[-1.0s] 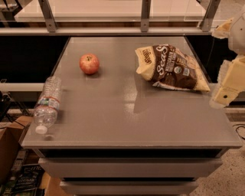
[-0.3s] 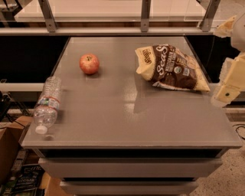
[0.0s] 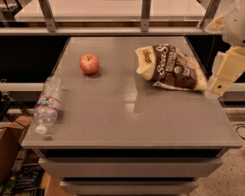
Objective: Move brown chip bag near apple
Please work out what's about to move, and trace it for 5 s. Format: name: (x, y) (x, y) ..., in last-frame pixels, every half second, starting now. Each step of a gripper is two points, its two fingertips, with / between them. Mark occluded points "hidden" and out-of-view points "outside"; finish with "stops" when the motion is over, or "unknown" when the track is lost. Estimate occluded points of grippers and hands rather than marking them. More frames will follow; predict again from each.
brown chip bag: (171, 68) (171, 68) (171, 68) (171, 68) (171, 69) (171, 69) (166, 62) (159, 53) (152, 43) (140, 36) (134, 35)
robot gripper: (210, 96)/(206, 30) (191, 88)/(185, 29) (178, 82)/(171, 29) (171, 76)/(163, 33) (169, 73)/(165, 41) (168, 71)/(166, 49) (165, 62)/(164, 45) (160, 51)/(159, 36) (155, 39)/(155, 27) (143, 33)/(144, 21) (136, 32)/(137, 20)

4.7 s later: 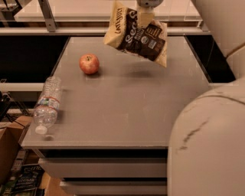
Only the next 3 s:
brown chip bag: (137, 34) (132, 36) (129, 38) (125, 40) (118, 40) (113, 45) (109, 53)
red apple: (89, 64) (89, 64) (89, 64) (89, 64) (89, 64) (88, 65) (84, 67)
robot gripper: (140, 32)/(141, 20) (134, 32)/(136, 20) (130, 33)/(131, 22) (126, 34)/(127, 24) (121, 34)/(122, 23) (115, 38)/(118, 23) (110, 45)/(116, 19)

